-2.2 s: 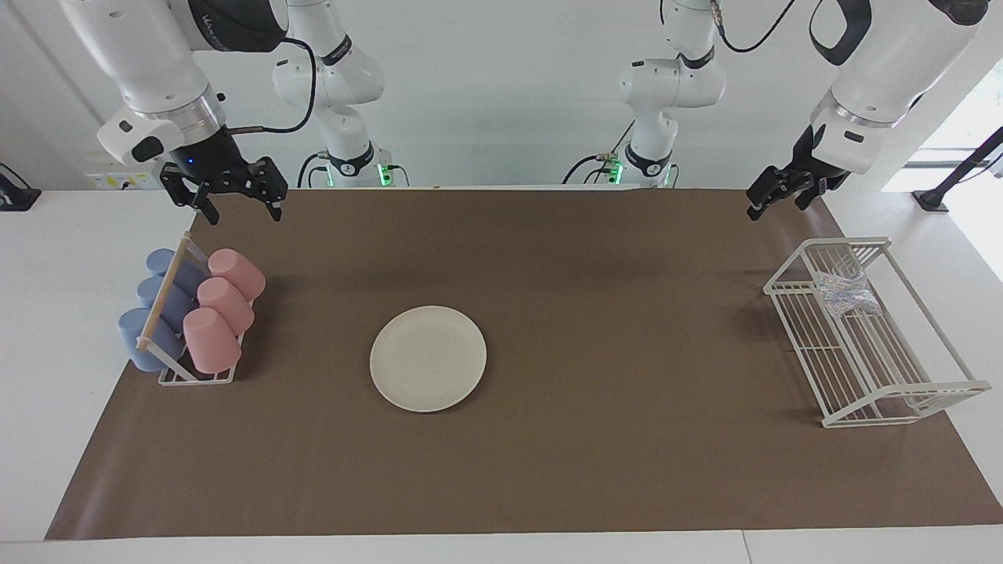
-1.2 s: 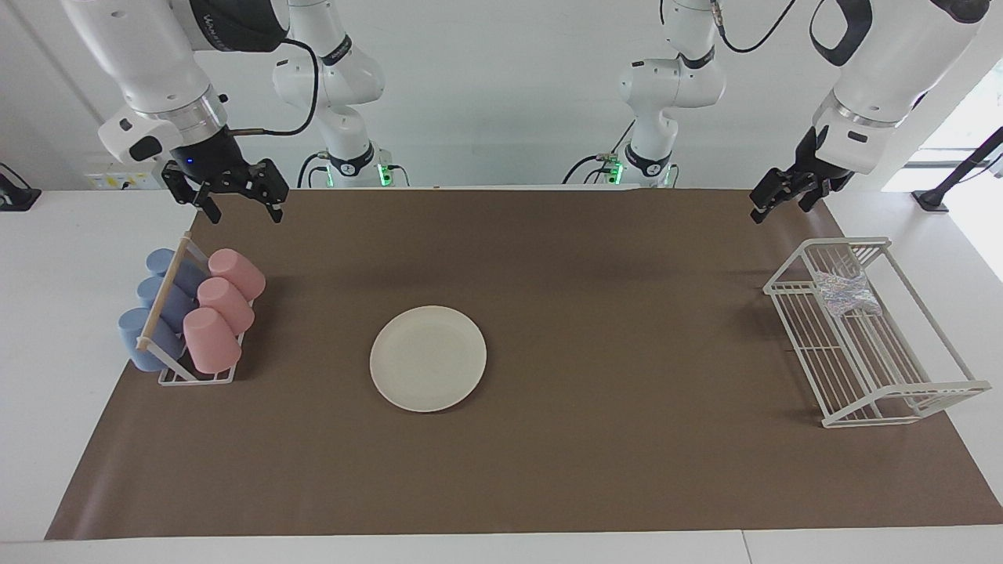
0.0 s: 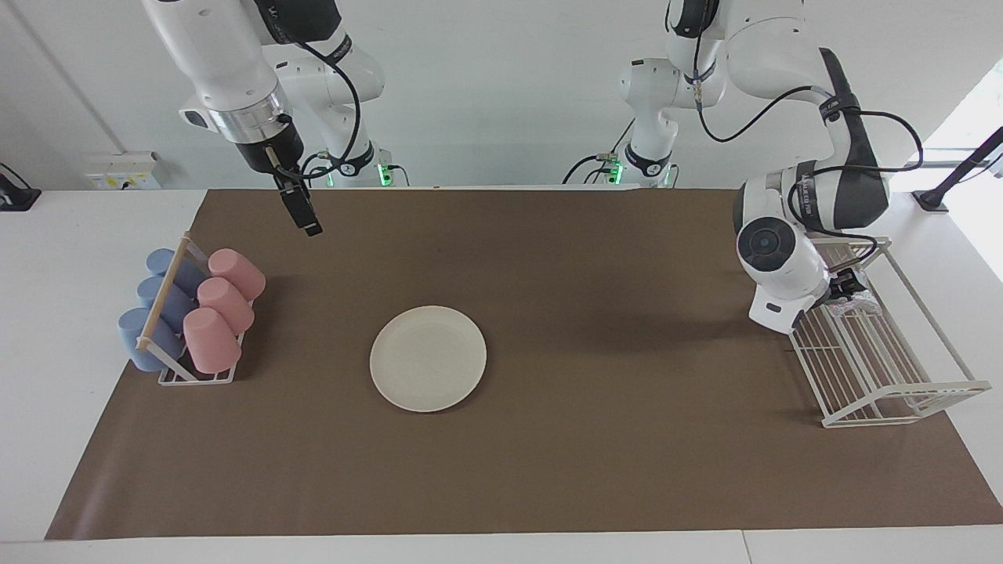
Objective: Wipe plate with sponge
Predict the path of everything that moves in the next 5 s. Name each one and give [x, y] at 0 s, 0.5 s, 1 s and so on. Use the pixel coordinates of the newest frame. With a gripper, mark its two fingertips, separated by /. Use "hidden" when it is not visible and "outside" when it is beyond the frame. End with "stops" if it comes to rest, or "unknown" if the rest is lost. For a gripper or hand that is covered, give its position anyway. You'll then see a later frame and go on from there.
silvery mesh sponge: [846, 295] [846, 295] [848, 295] [850, 295] [826, 283] [771, 257] [714, 235] [642, 202] [590, 178] [577, 175] [575, 177]
robot's left gripper: [796, 310]/[848, 293] [806, 307]/[857, 288] [824, 301]/[844, 293] [834, 297]/[835, 296] [827, 276]/[828, 276] [775, 248]/[776, 248] [747, 230]/[747, 230] [671, 193]/[670, 193] [611, 169]/[610, 170] [601, 167]/[601, 168] [601, 168]/[600, 169]
robot's right gripper: [301, 196]/[314, 233] [367, 181]/[368, 221] [416, 167]/[419, 205] [423, 164]/[426, 202] [423, 164]/[426, 202] [423, 164]/[426, 202] [423, 164]/[426, 202] [441, 162]/[444, 199] [520, 156]/[526, 187] [563, 160]/[570, 187] [575, 172]/[580, 188]

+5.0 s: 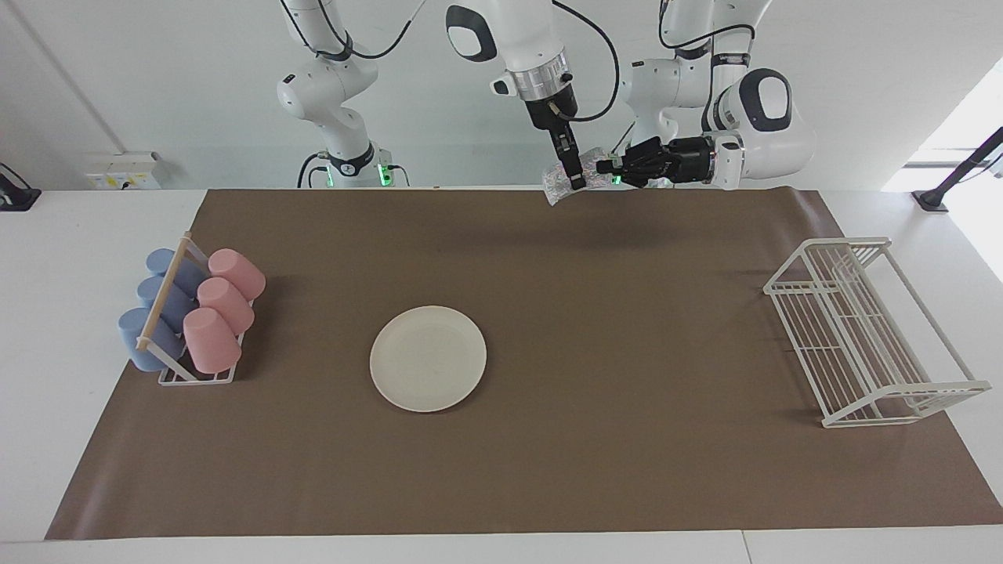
silvery mesh sponge: [575, 177] [576, 177] [549, 200] [488, 276] [452, 340] [423, 356] [431, 352] [435, 351] [440, 348] [459, 340] [478, 304]
robot's left gripper: [601, 168]/[600, 169] [599, 168]/[599, 169] [605, 162]/[602, 181] [623, 200]/[639, 214] [665, 227]/[696, 231] [703, 243]/[740, 242] stops
robot's right gripper: [574, 171]/[580, 188] [577, 180]/[579, 183] [564, 186]/[565, 189] [479, 289]/[481, 292] [460, 344]/[462, 347] [408, 364]/[410, 366] [438, 352]/[440, 355] [443, 351]/[446, 353] [427, 357]/[429, 359] [460, 343]/[462, 345] [480, 327]/[482, 330]

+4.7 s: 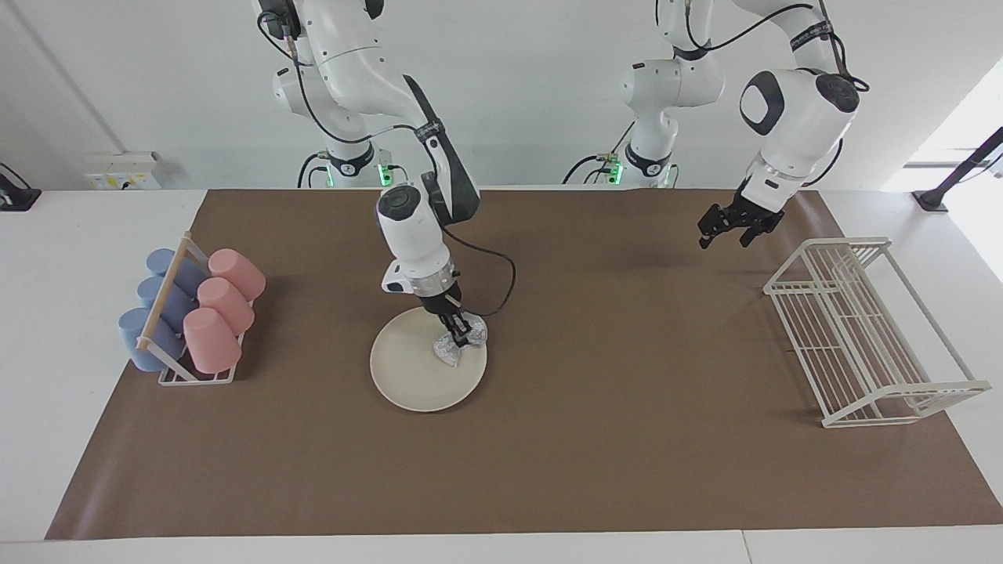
silvery mesh sponge: [459, 340] [486, 288] [528, 225] [546, 206] [549, 206] [550, 207] [551, 207] [562, 214] [602, 234] [669, 253] [747, 250]
robot's left gripper: [705, 246]/[742, 244] [689, 246]/[720, 245] [656, 223]/[664, 231] [642, 190]/[639, 206] [590, 171]/[593, 197] [562, 187]/[567, 201] [564, 191]/[564, 194] [569, 195]/[570, 197] [605, 221]/[607, 222] [676, 241]/[678, 241] [749, 231]/[752, 230]
robot's right gripper: [460, 343]/[463, 345] [494, 304]/[496, 308] [520, 225]/[521, 229] [549, 206]/[550, 210] [549, 208]/[550, 211] [549, 208]/[550, 211] [549, 206]/[551, 213] [496, 194]/[520, 222] [365, 206]/[410, 225] [299, 210]/[353, 215] [289, 195]/[345, 197]

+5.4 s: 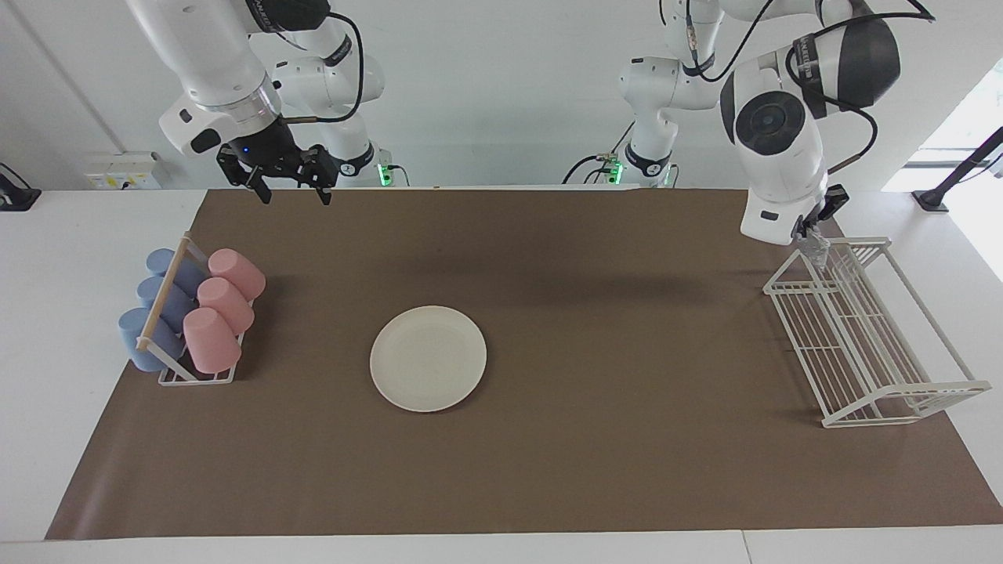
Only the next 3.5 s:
silvery mesh sponge: [813, 248] [861, 271] [863, 299] [860, 312] stops
robot's left gripper: [808, 230]/[812, 229] [868, 265]/[872, 263] [856, 300]/[859, 298] [844, 306]/[852, 301] [815, 317]/[861, 292] [813, 306]/[861, 275] [807, 266]/[853, 238] [779, 208]/[825, 191]
robot's right gripper: [271, 200]/[326, 201] [255, 201]/[309, 204] [232, 204]/[287, 206] [221, 210]/[277, 209] stops

